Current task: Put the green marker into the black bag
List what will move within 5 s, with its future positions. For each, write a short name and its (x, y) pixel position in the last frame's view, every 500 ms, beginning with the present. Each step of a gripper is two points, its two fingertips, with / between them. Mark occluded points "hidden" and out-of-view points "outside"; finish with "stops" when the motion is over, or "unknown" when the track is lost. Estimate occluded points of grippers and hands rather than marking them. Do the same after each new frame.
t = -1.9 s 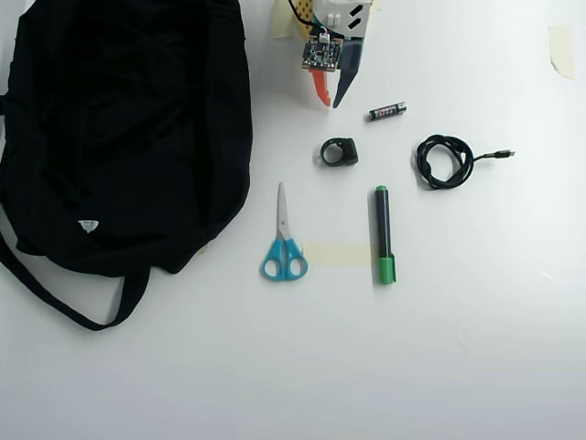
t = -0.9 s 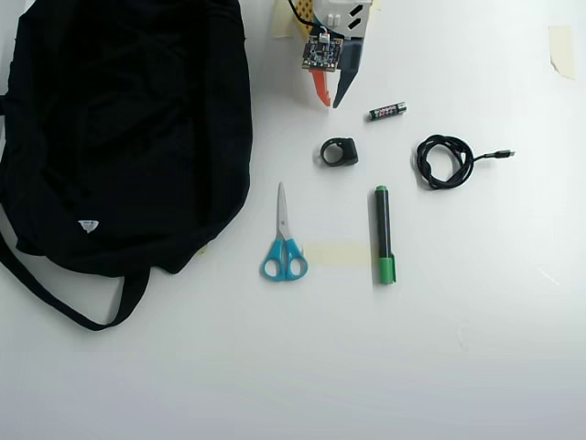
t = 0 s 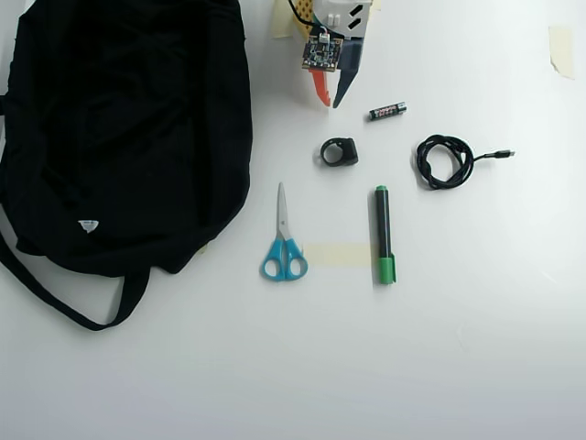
gripper: (335, 108)/(335, 108) (335, 108)/(335, 108) (335, 108)/(335, 108) (335, 108)/(335, 108) (335, 108)/(335, 108) (335, 109)/(335, 109) (338, 112)/(338, 112) (344, 144)/(343, 144) (369, 216)/(369, 216) (393, 250)/(392, 250) (382, 261)/(382, 261)

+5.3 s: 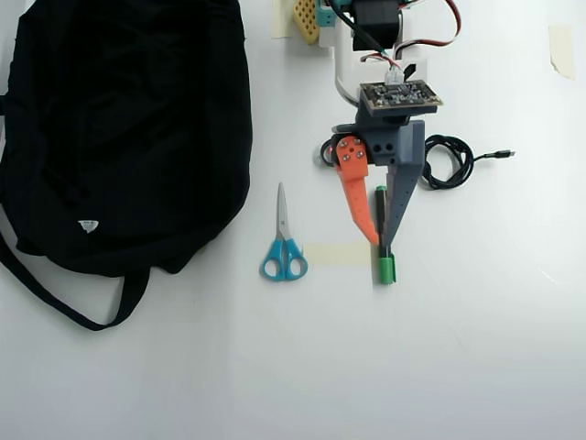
gripper: (383, 243)/(383, 243) (377, 195)/(377, 195) (372, 175)/(372, 175) (379, 175)/(378, 175) (416, 168)/(416, 168) (410, 176)/(404, 183) (426, 207)/(420, 215) (420, 216)/(407, 232) (414, 218)/(400, 235) (400, 217)/(387, 234) (401, 217)/(387, 234)

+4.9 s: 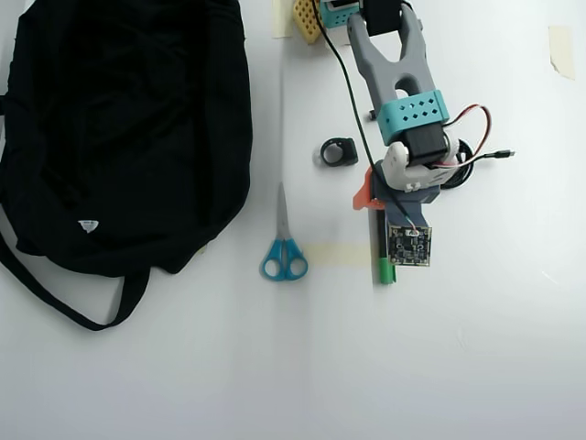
green marker: (385, 235) (385, 235) (385, 235) (385, 235) (385, 235) (385, 235) (389, 235) (398, 235) (399, 235) (403, 230) (406, 226)
gripper: (400, 218)/(386, 234) (413, 217)/(400, 234) (415, 213)/(400, 234) (415, 216)/(400, 238) (413, 219)/(398, 241) (413, 224)/(398, 245) (412, 224)/(402, 238) (412, 224)/(409, 229) (412, 225)/(408, 229) (413, 215)/(410, 220) (419, 216)/(415, 221)

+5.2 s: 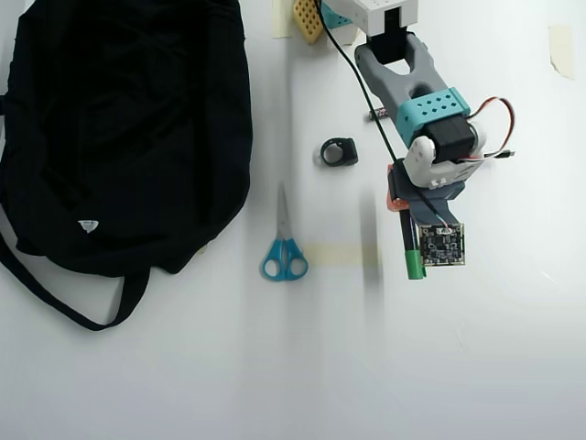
green marker: (407, 225) (410, 197) (412, 169) (383, 150) (322, 139) (249, 121) (197, 100) (169, 95) (146, 92) stops
gripper: (419, 216)/(416, 221) (417, 177)/(414, 182) (418, 162)/(415, 167) (390, 140)/(386, 144) (327, 140)/(321, 143) (263, 127)/(255, 128) (185, 75)/(178, 71) (127, 48)/(121, 42) (161, 97)/(142, 86) (313, 137)/(313, 137) (352, 122)/(352, 122)

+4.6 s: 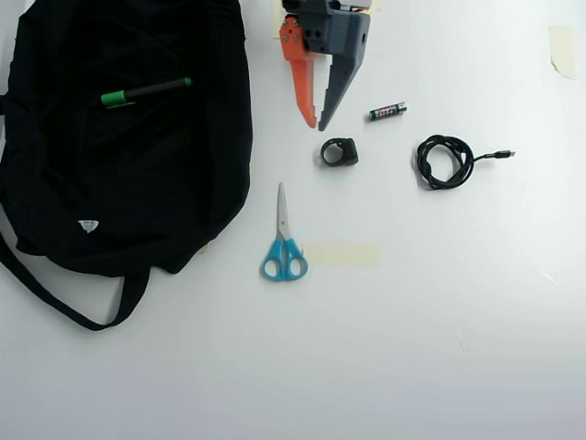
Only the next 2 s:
gripper: (324, 133)/(324, 133) (348, 124)/(347, 124) (345, 130)/(345, 130) (341, 110)/(341, 111) (341, 107)/(341, 107)

